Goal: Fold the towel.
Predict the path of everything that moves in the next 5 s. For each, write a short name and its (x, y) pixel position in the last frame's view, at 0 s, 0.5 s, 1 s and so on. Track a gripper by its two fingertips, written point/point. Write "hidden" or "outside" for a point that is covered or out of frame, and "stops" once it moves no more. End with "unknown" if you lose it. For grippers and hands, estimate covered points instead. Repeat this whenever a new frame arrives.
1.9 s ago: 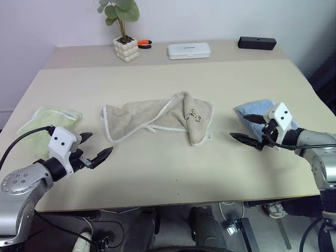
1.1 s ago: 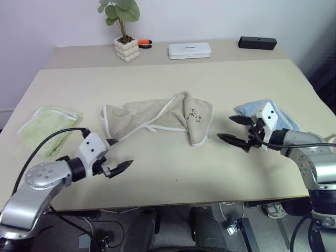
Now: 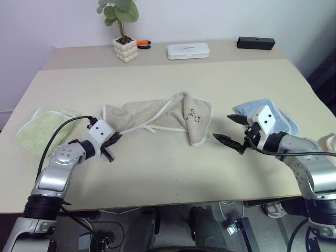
beige towel: (160, 117) (153, 121) (148, 122) (154, 119) (147, 95) (147, 114) (154, 125) (160, 134) stops
left gripper: (120, 133)/(122, 135) (114, 146)/(117, 149) (114, 149)/(117, 151) (110, 138)/(112, 140) (83, 109)/(86, 112) (82, 121)/(85, 124) (88, 123)/(91, 125) (95, 122)/(98, 124) (87, 109)/(99, 115) (85, 97)/(102, 106) (110, 111)/(125, 124)
right gripper: (227, 116)/(212, 134) (220, 99)/(204, 107) (203, 96)/(193, 106) (207, 93)/(207, 97) (216, 80)/(214, 83) (219, 107)/(216, 111) (227, 116)/(224, 120) (232, 124)/(229, 128) (240, 119)/(228, 128) (250, 117)/(234, 129) (242, 124)/(233, 133)

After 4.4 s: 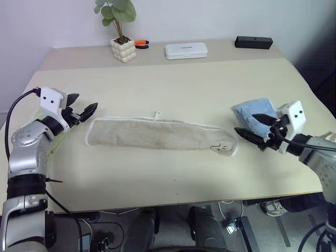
beige towel: (159, 134) (159, 134) (160, 134) (165, 134) (161, 133) (157, 134) (155, 135) (155, 135) (156, 135) (157, 134) (149, 131)
left gripper: (80, 94)/(98, 102) (105, 108)/(120, 120) (130, 123)/(143, 138) (150, 134)/(161, 152) (140, 130)/(152, 146) (135, 130)/(148, 145) (129, 135)/(143, 147) (115, 141)/(134, 151) (112, 137)/(122, 143) (115, 132)/(116, 136) (126, 115)/(128, 117)
right gripper: (252, 115)/(234, 128) (244, 123)/(233, 132) (236, 131)/(232, 137) (235, 135)/(236, 139) (197, 132)/(195, 135) (177, 131)/(171, 137) (183, 127)/(178, 132) (188, 118)/(183, 128) (177, 116)/(170, 138) (167, 121)/(162, 150) (174, 125)/(169, 153)

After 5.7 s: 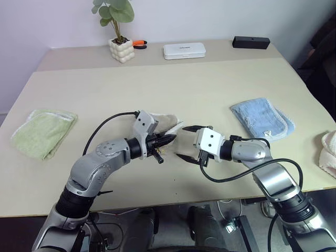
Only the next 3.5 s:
beige towel: (153, 133) (156, 133) (153, 135) (152, 135) (152, 135) (149, 132) (264, 84) (268, 107)
left gripper: (175, 134)/(176, 137) (130, 107)/(133, 108) (147, 133)/(149, 134) (130, 137)/(132, 139) (127, 138)/(129, 139) (132, 139)/(134, 140) (152, 134)/(154, 135) (155, 136)/(157, 137)
right gripper: (182, 129)/(176, 154) (184, 121)/(183, 125) (166, 133)/(164, 136) (186, 131)/(174, 138) (163, 138)/(165, 141) (160, 130)/(161, 132) (271, 86)/(271, 91) (291, 109)/(291, 114)

